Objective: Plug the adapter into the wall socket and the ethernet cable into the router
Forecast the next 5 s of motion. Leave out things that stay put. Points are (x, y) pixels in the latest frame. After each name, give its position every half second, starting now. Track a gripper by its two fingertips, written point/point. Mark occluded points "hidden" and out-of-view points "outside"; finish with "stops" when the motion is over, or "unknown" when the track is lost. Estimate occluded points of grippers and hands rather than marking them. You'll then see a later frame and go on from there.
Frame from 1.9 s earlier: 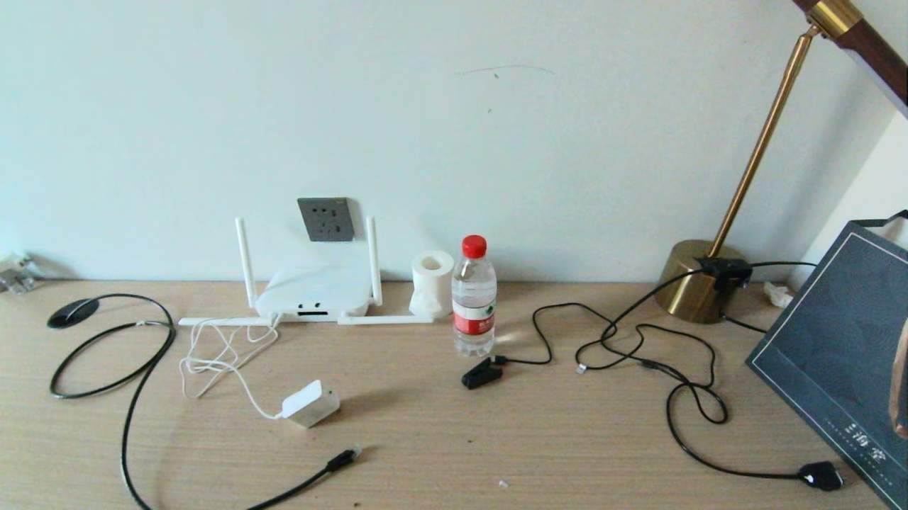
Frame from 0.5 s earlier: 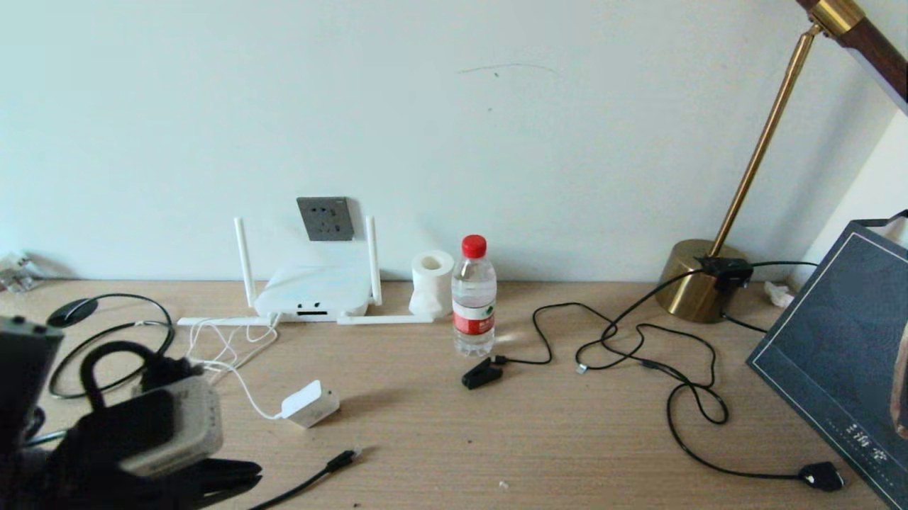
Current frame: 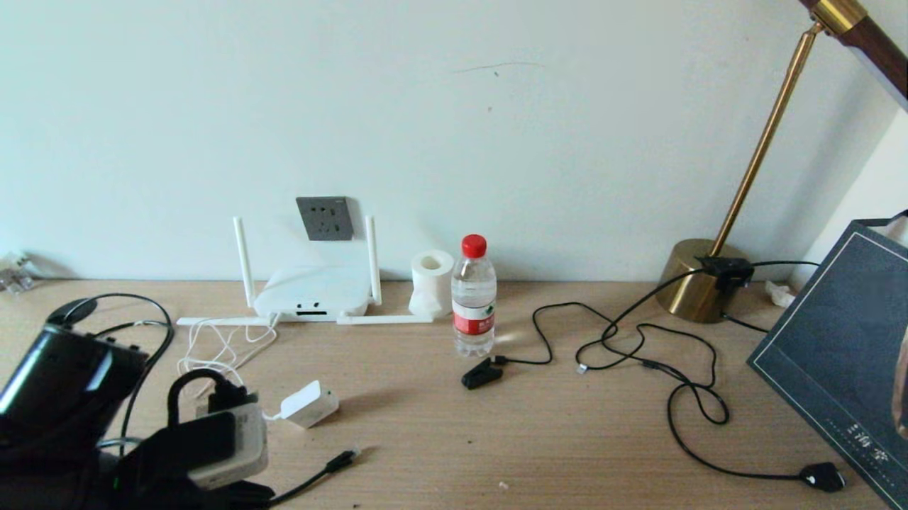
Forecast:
white power adapter: (311, 404) (311, 404) (311, 404) (311, 404) (311, 399) (312, 397) (310, 389) (318, 363) (296, 392) (275, 378) (281, 336)
robot's left gripper: (265, 484)/(266, 487) (262, 480)/(262, 483) (279, 397)/(288, 441) (288, 355)/(299, 410) (302, 349)/(316, 406) (309, 364)/(318, 404) (312, 377)/(316, 394) (326, 359)/(332, 373) (296, 379)/(308, 378) (270, 363)/(286, 362) (270, 327)/(288, 326)

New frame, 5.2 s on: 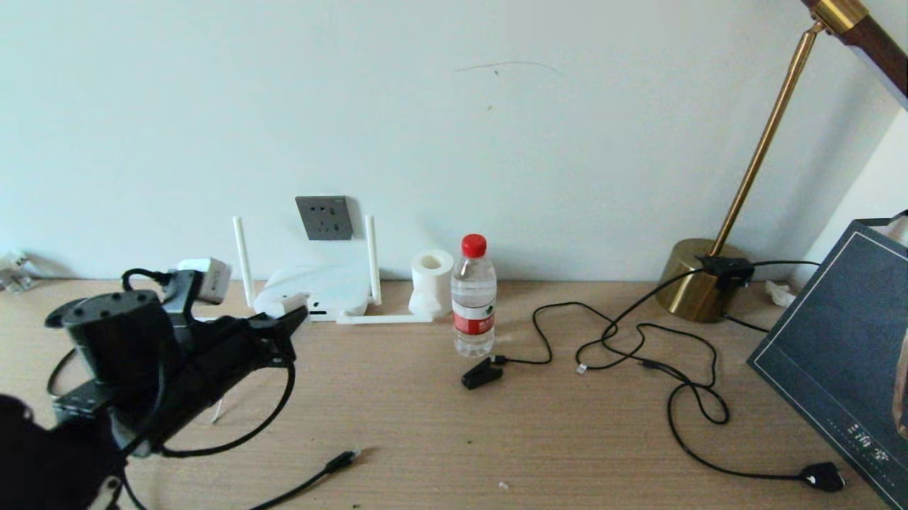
white power adapter: (288, 317) (307, 274) (315, 243) (311, 237) (302, 237) (303, 238) (307, 238) (311, 229) (311, 223) (315, 229) (317, 233)
robot's left gripper: (282, 309)/(299, 310) (305, 265)/(321, 266) (314, 233)/(330, 235) (310, 228)/(326, 230) (302, 231)/(318, 232) (303, 231)/(319, 231) (307, 229)/(322, 230) (313, 223)/(329, 224) (312, 213)/(328, 214) (316, 223)/(332, 223) (319, 226)/(334, 226)

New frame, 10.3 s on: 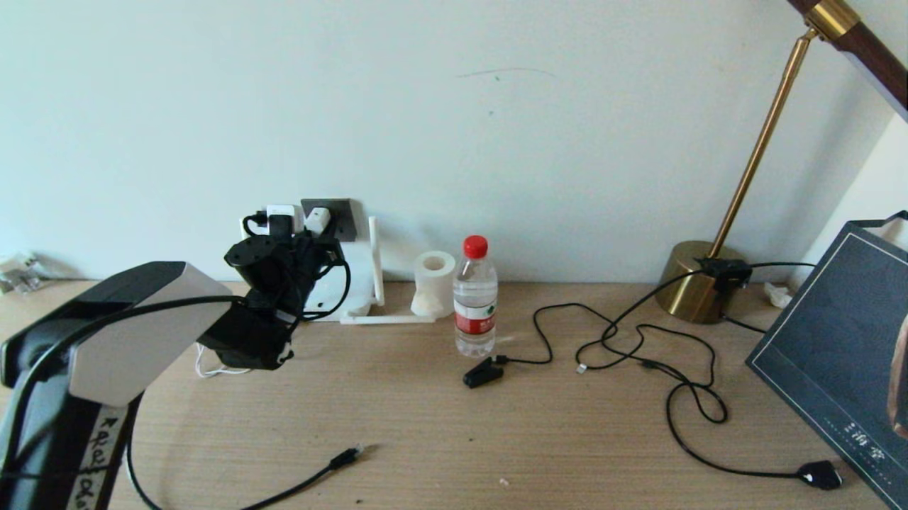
white power adapter: (316, 228) (318, 228) (321, 228) (321, 228) (322, 227) (322, 227) (323, 228) (324, 229) (325, 235) (324, 255) (324, 275)

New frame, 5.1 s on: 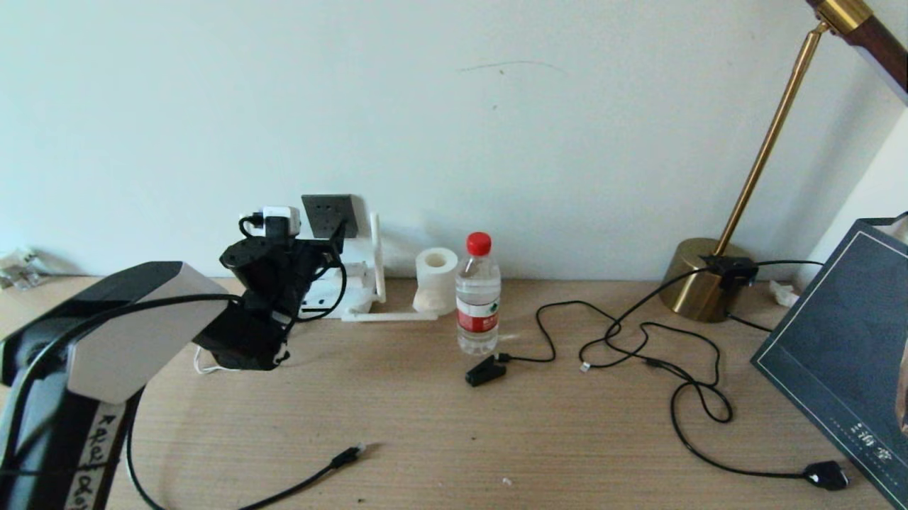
white power adapter: (324, 278) (327, 284) (332, 283) (332, 283) (331, 281) (324, 279) (301, 317) (261, 391) (213, 485) (233, 460) (247, 449)
robot's left gripper: (298, 226)/(340, 227) (312, 255)/(360, 263) (318, 257)/(370, 266) (308, 268)/(361, 275) (320, 273)/(349, 277) (315, 267)/(344, 271) (283, 283)/(317, 290) (230, 375)/(269, 383) (185, 476)/(230, 477) (218, 448)/(260, 446) (235, 442)/(274, 437)

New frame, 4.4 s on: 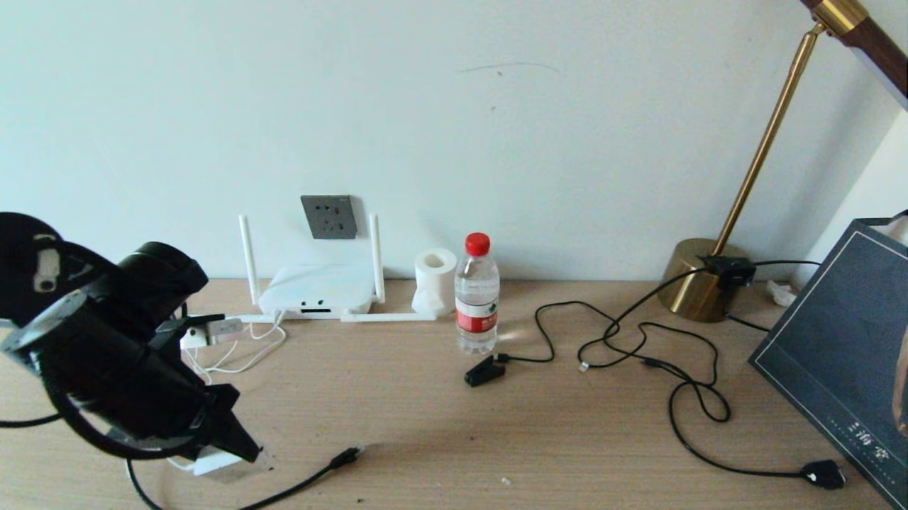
white power adapter: (230, 462) (244, 451) (256, 447) (260, 451) (254, 453) (251, 453) (258, 450) stops
robot's left gripper: (209, 450)/(252, 448) (235, 442)/(274, 437) (237, 440)/(275, 434) (240, 444)/(278, 438) (230, 448)/(287, 439) (224, 448)/(290, 437) (235, 440)/(301, 432) (235, 438)/(302, 429) (237, 397)/(301, 398) (249, 350)/(293, 394) (268, 388)/(278, 471)

